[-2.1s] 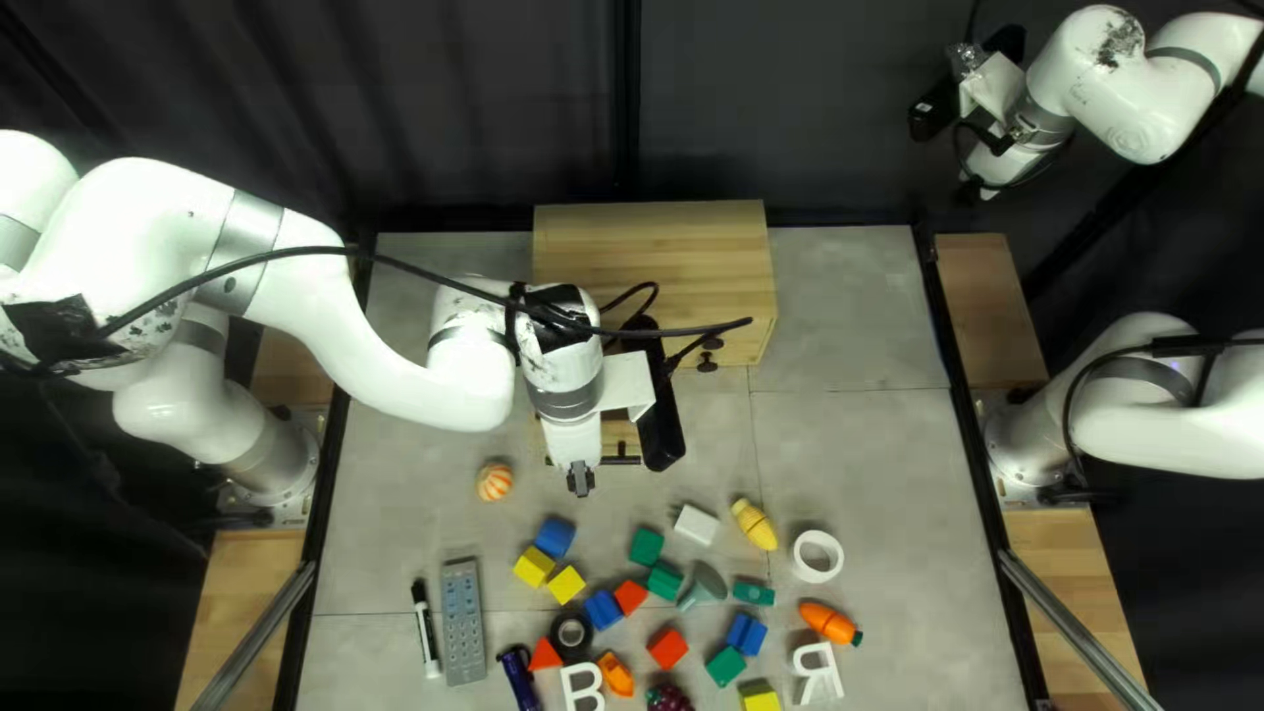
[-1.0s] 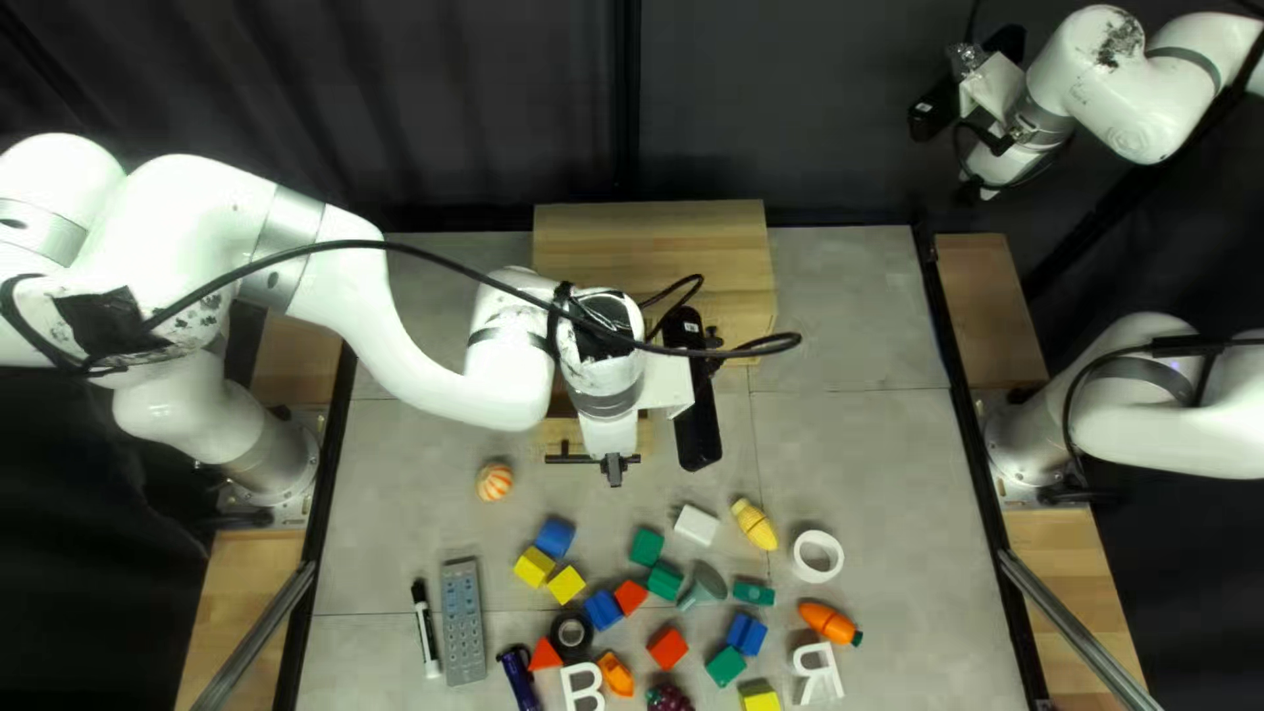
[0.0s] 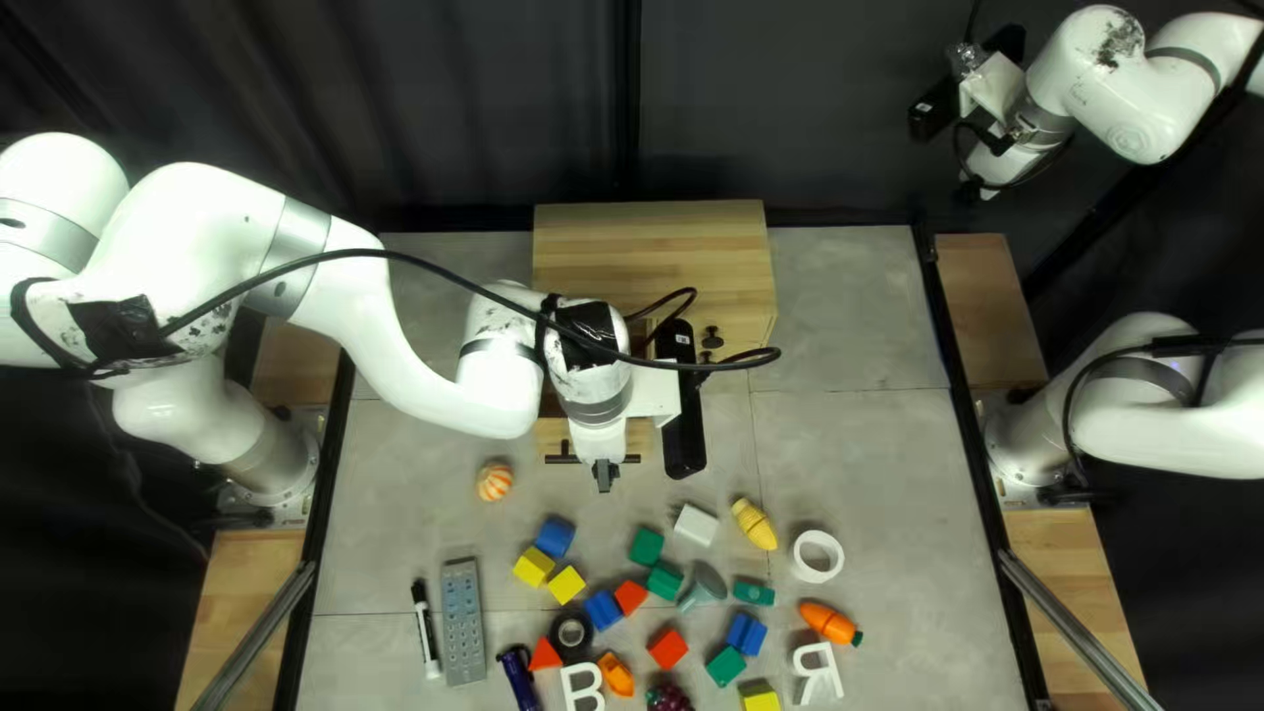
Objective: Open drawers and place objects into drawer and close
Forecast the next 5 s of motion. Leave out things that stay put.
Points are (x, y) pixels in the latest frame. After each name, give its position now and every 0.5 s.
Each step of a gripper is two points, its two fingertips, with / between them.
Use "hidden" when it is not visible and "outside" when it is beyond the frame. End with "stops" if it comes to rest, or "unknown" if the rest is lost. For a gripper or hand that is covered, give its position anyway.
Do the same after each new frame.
left gripper: (604, 482)/(602, 431) (602, 484)/(600, 433) (602, 486)/(601, 435) (603, 488)/(603, 436) (608, 488)/(608, 436) (614, 488)/(614, 436) (622, 488)/(620, 436) (630, 487)/(626, 435) (636, 486)/(632, 434) stops

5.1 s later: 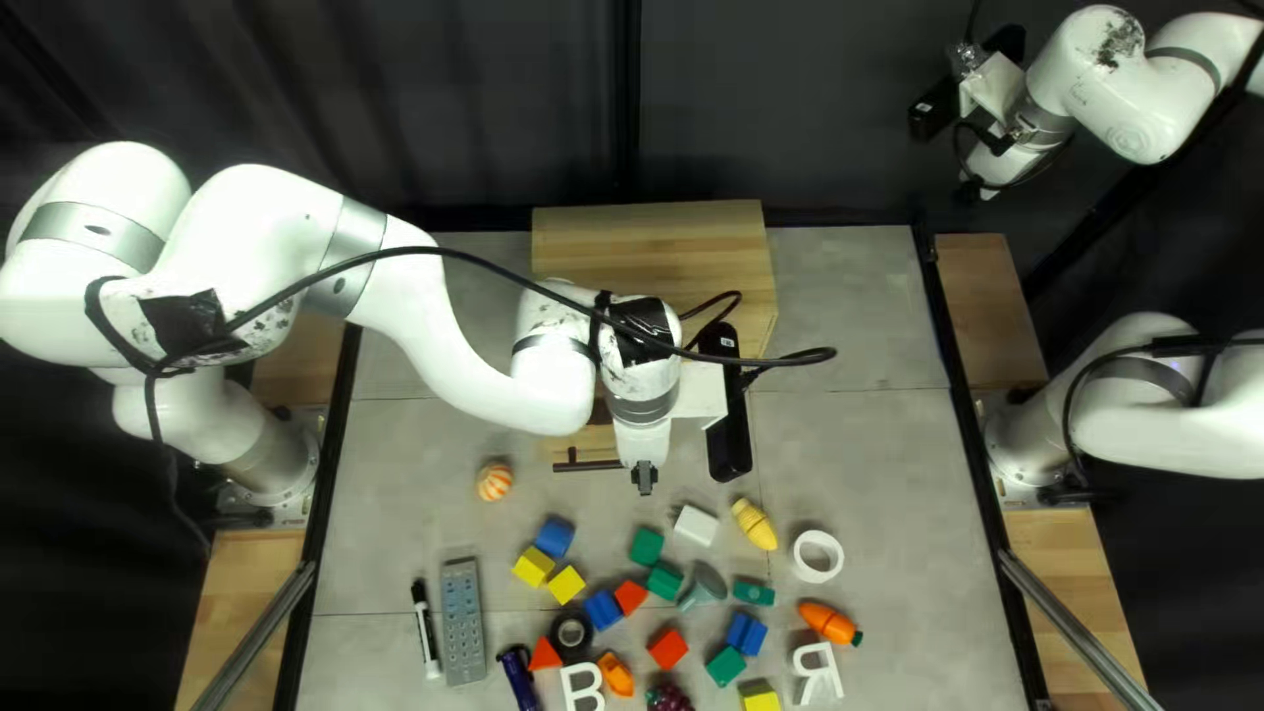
left gripper: (646, 486)/(642, 434) (626, 484)/(624, 433) (614, 486)/(613, 435) (616, 488)/(614, 437) (613, 491)/(611, 439) (614, 495)/(612, 444) (612, 498)/(610, 447) (605, 504)/(604, 451) (585, 515)/(586, 457) (550, 534)/(566, 466) (507, 558)/(545, 475)

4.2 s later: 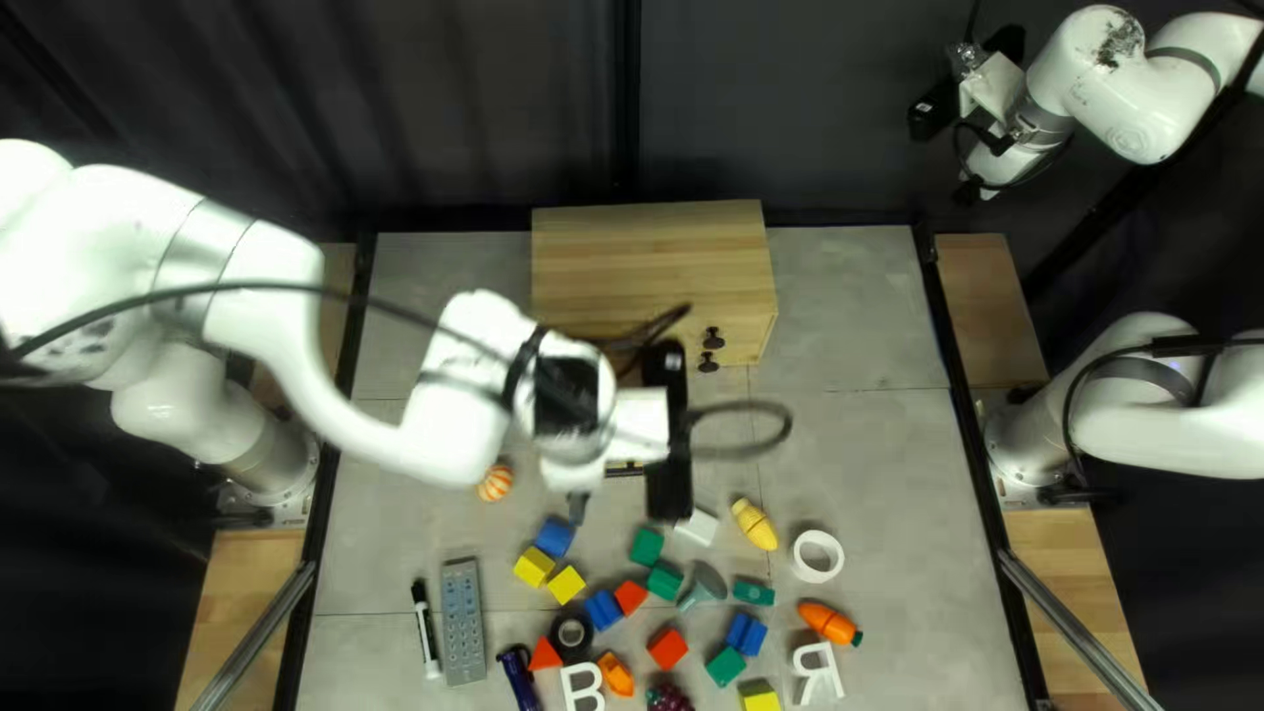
left gripper: (577, 519)/(579, 460) (533, 543)/(557, 469) (489, 567)/(536, 478) (454, 587)/(519, 487) (438, 589)/(512, 513) (450, 548)/(524, 505) (452, 514)/(526, 488) (456, 498)/(530, 481) (463, 499)/(534, 484) (458, 501)/(529, 483) (448, 502)/(519, 481)

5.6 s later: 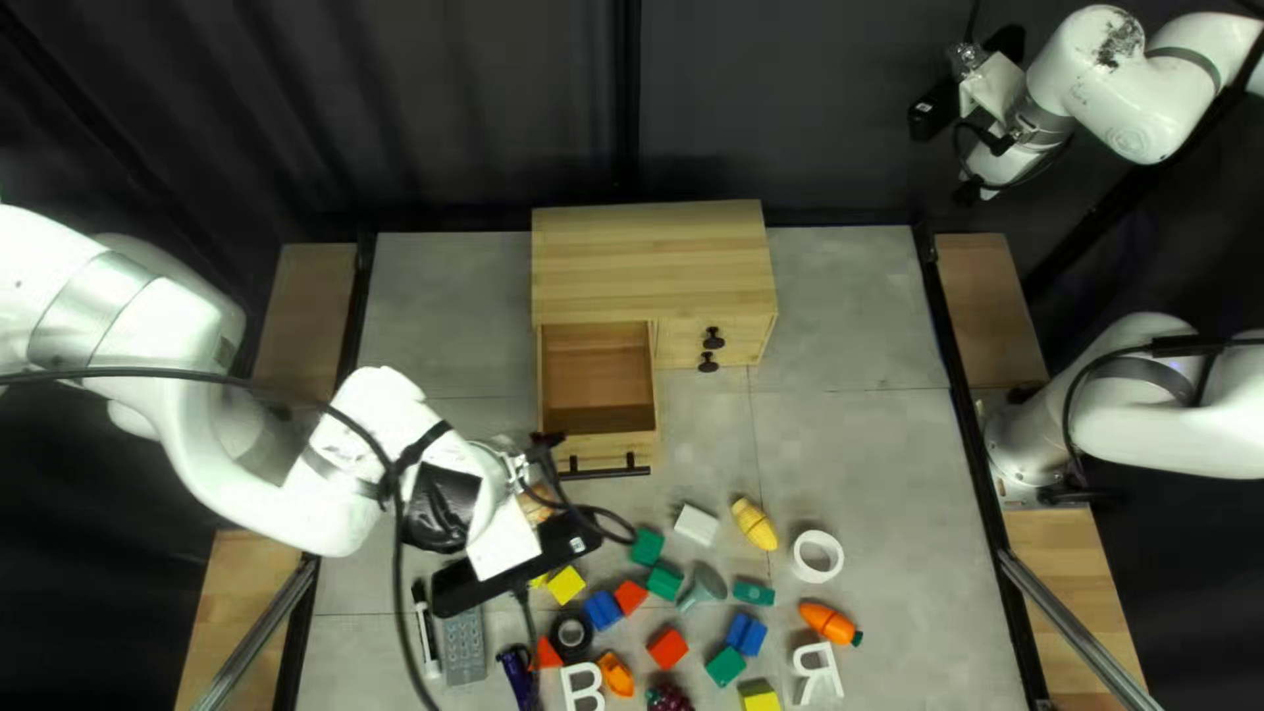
left gripper: (478, 486)/(551, 454) (467, 494)/(542, 467) (477, 542)/(552, 522) (484, 552)/(559, 536) (487, 536)/(560, 543) (501, 519)/(573, 535) (510, 504)/(581, 524) (512, 497)/(583, 516) (513, 495)/(584, 514) (520, 494)/(578, 511) (522, 498)/(567, 513)

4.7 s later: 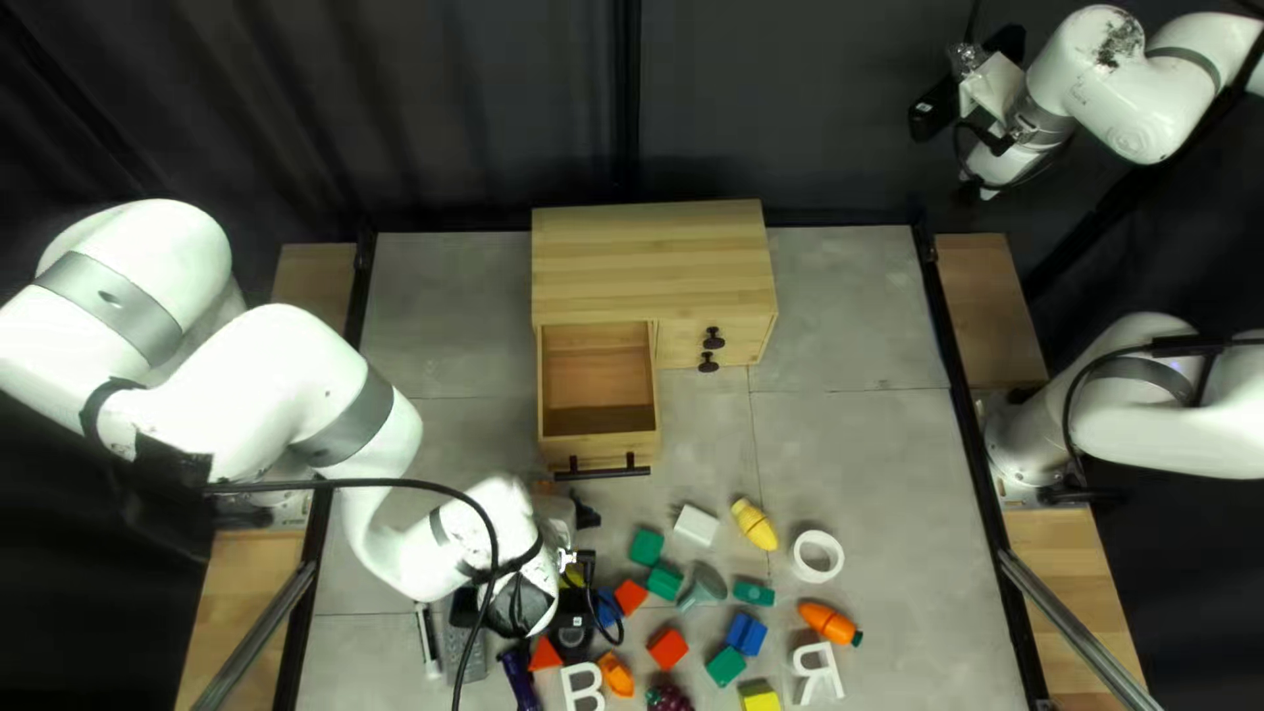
small orange basketball: (547, 498) (539, 506) (531, 514) hidden hidden hidden hidden hidden hidden hidden (569, 438)
left gripper: (525, 494)/(573, 510) (519, 502)/(563, 516) (513, 510)/(553, 522) (540, 471)/(580, 479) (572, 420)/(613, 421) (578, 376)/(619, 364) (561, 388)/(636, 361) (512, 522)/(587, 523) (482, 610)/(551, 635) (493, 580)/(556, 613) (505, 549)/(560, 590)

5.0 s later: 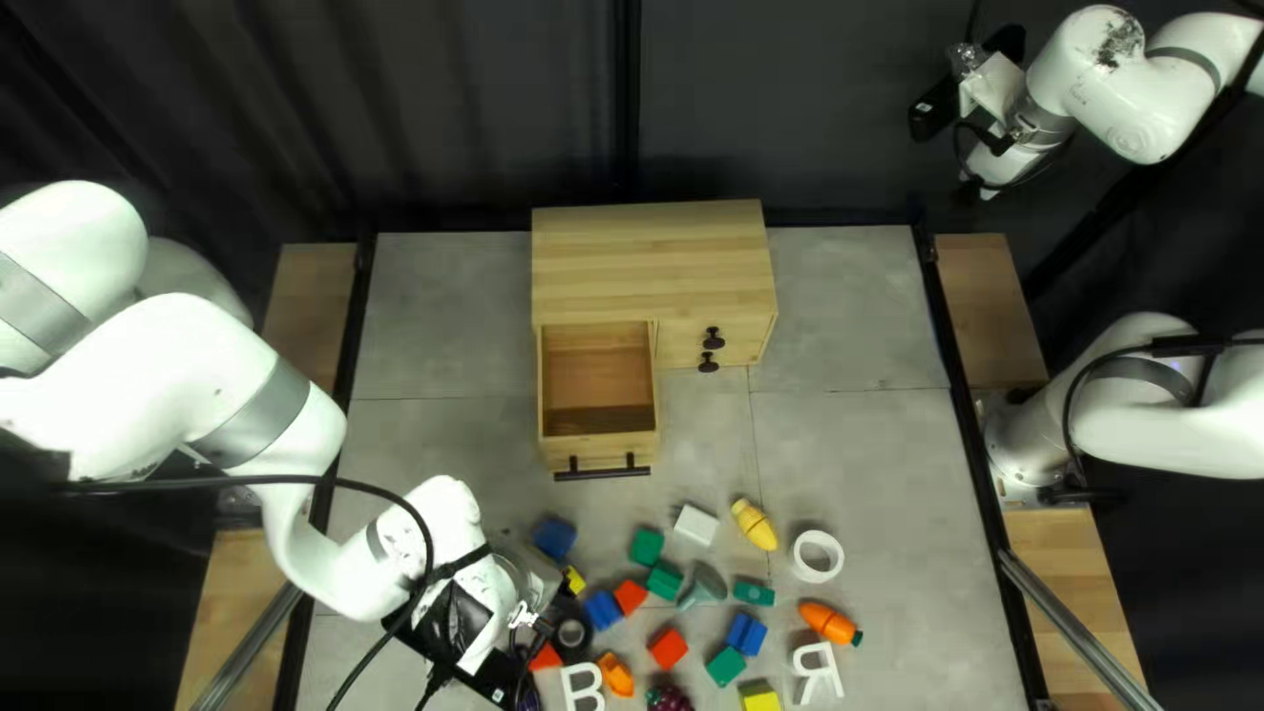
left gripper: (506, 547)/(561, 589) (506, 547)/(561, 589) (506, 546)/(560, 587) (506, 545)/(557, 585) (506, 546)/(556, 584) (507, 546)/(556, 583) (507, 547)/(555, 583) (517, 553)/(547, 577) (515, 542)/(547, 563) (538, 513)/(574, 525) (564, 421)/(601, 419)

